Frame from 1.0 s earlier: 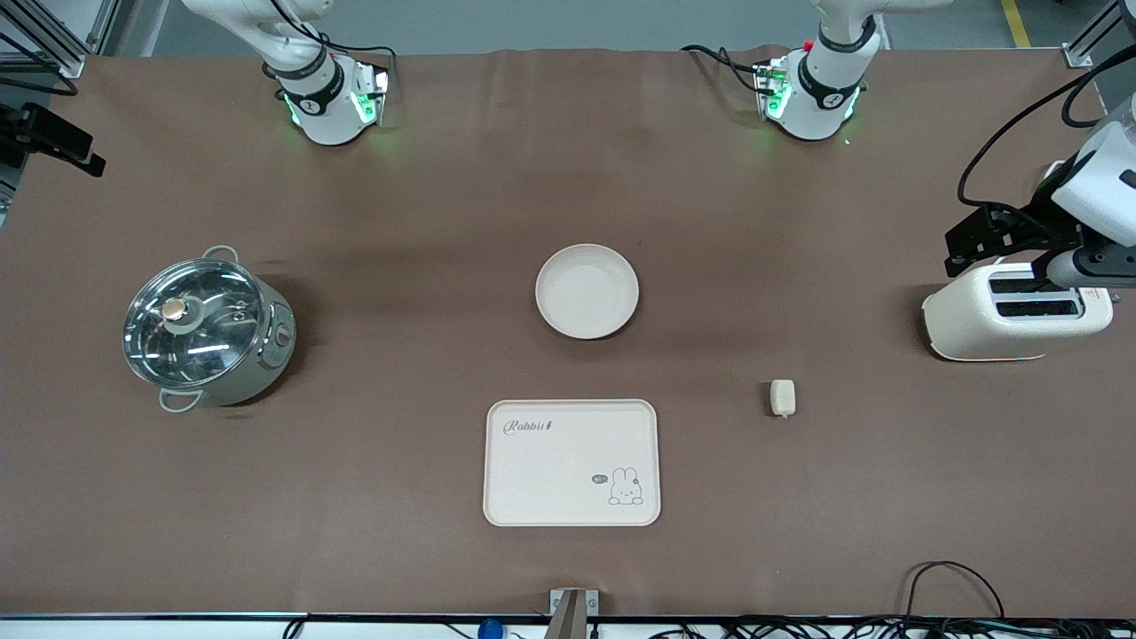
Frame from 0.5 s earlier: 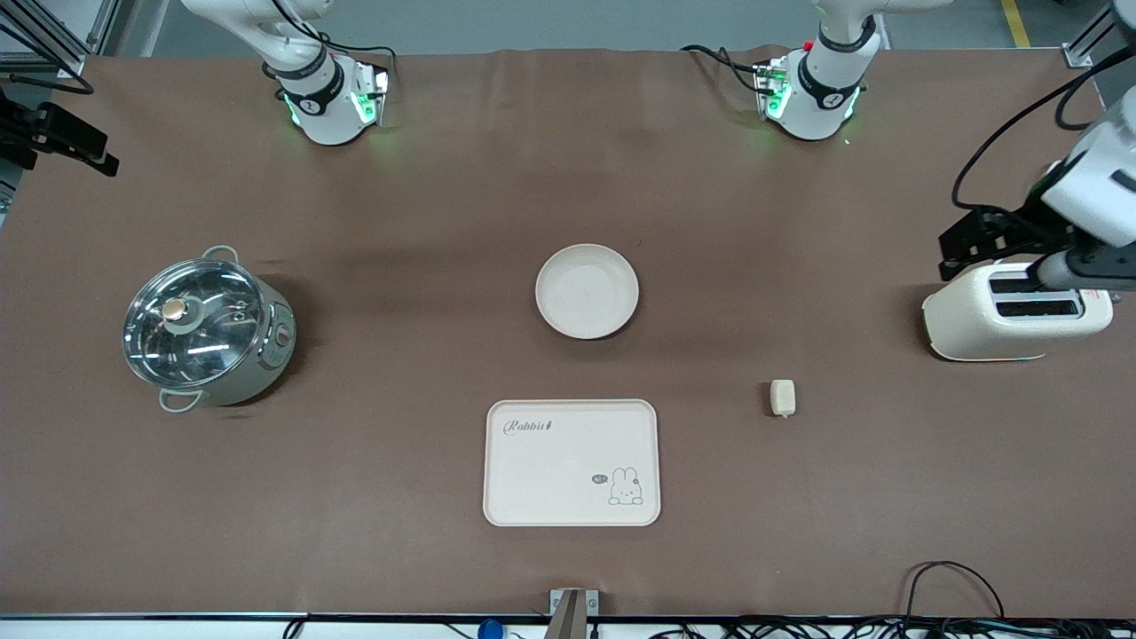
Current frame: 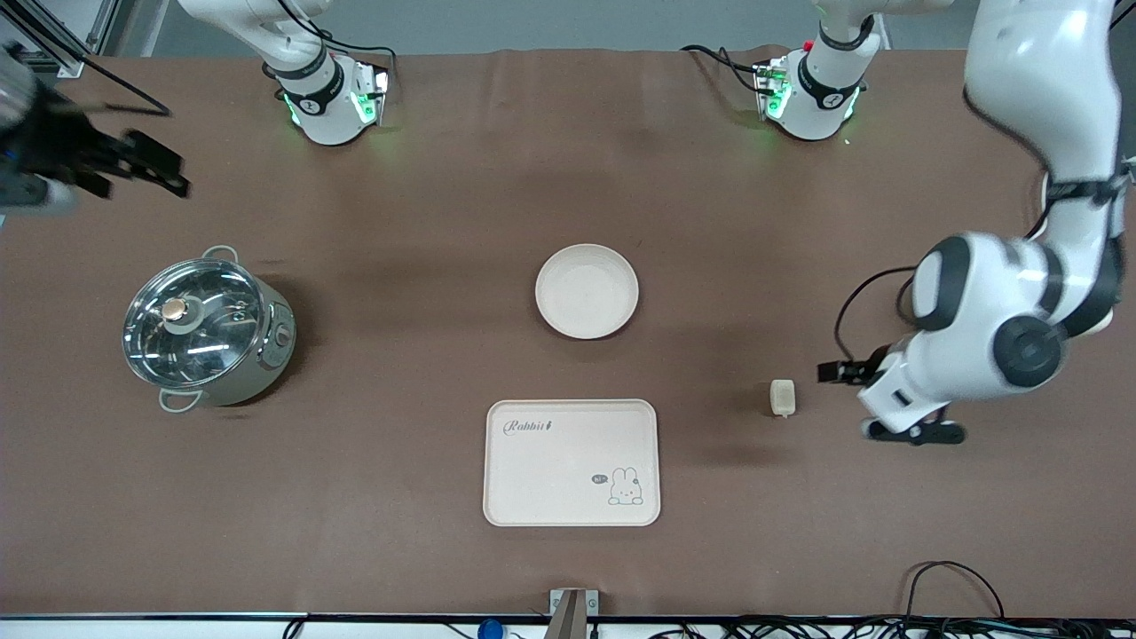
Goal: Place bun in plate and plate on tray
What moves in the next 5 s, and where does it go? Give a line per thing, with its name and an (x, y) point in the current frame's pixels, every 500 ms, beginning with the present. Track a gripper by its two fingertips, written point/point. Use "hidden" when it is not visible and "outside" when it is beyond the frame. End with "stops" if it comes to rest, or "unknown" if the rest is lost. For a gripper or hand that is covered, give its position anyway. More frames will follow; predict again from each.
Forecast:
small white bun: (783, 398) hidden hidden hidden hidden hidden hidden hidden (622, 310) (631, 339) (586, 449)
round cream plate: (588, 291) (588, 291) (588, 291) (588, 291) (588, 291) (588, 291) (588, 291) (589, 293) (598, 304) (606, 333) (564, 435)
robot's left gripper: (830, 372)/(886, 374) (761, 392)/(808, 397) (769, 392)/(797, 394) (732, 388)/(743, 388) (623, 331)/(634, 328) (601, 305)/(616, 300) (585, 305)/(618, 289) (648, 358)/(698, 351) (801, 367)/(864, 370) (887, 271)/(965, 273) (933, 272)/(1010, 274)
robot's right gripper: (112, 191)/(184, 190) (300, 293)/(360, 295) (412, 280)/(465, 281) (455, 273)/(500, 276) (493, 273)/(534, 276) (514, 275)/(553, 276) (528, 282)/(553, 283) (535, 291)/(546, 292) (547, 296)/(550, 296) (560, 321)/(563, 321) (521, 419)/(523, 420)

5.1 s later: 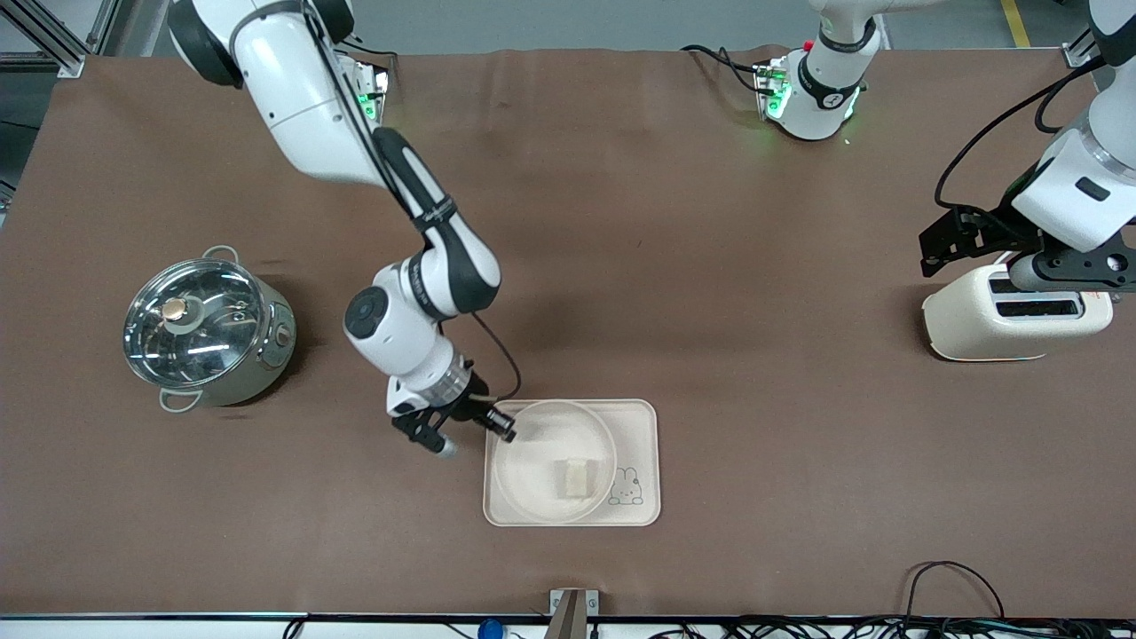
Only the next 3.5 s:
robot's left gripper: (928, 269)/(1006, 270) (927, 268)/(1005, 270) (898, 261)/(975, 267) (915, 265)/(992, 268) (954, 274)/(1030, 274) (949, 281)/(1020, 281) (961, 276)/(1037, 277) (964, 265)/(1041, 266)
robot's right gripper: (507, 439)/(509, 440) (517, 448)/(519, 449) (511, 445)/(523, 452) (477, 444)/(511, 464) (347, 401)/(396, 416) (131, 299)/(194, 308) (16, 221)/(91, 227) (7, 209)/(86, 214)

